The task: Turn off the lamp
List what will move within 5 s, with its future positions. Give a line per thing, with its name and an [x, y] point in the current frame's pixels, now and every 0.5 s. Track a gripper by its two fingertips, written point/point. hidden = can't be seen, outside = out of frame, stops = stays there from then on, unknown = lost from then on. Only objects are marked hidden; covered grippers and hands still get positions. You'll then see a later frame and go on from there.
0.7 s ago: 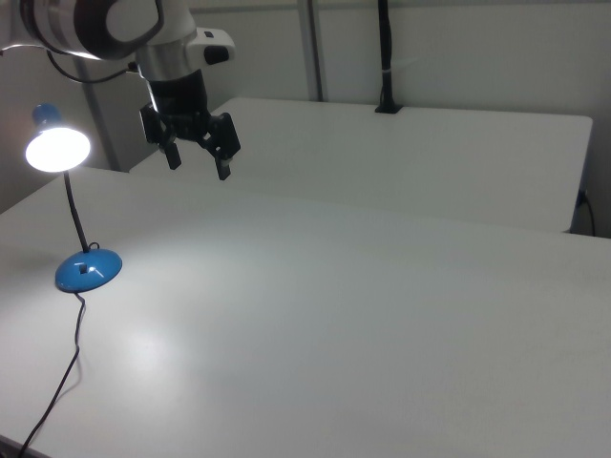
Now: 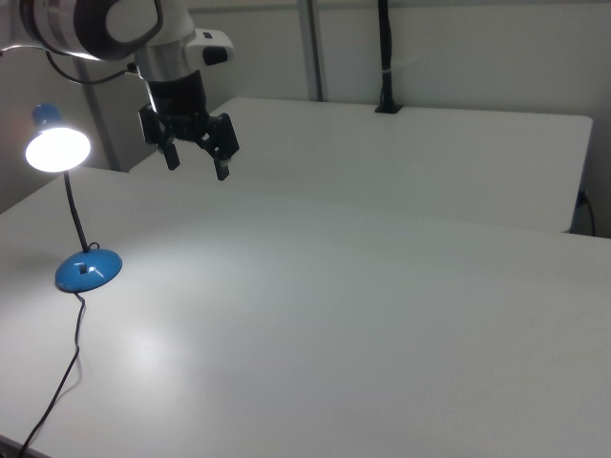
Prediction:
gripper: [222, 178]/[177, 169] [221, 180]/[173, 173] [192, 195]/[138, 193] [137, 222]/[94, 220] [81, 247]/[81, 247] [83, 257]/[83, 257] [80, 264]/[80, 264] [84, 269]/[84, 268] [84, 271]/[84, 271] [84, 272]/[84, 272] [89, 288]/[89, 288]

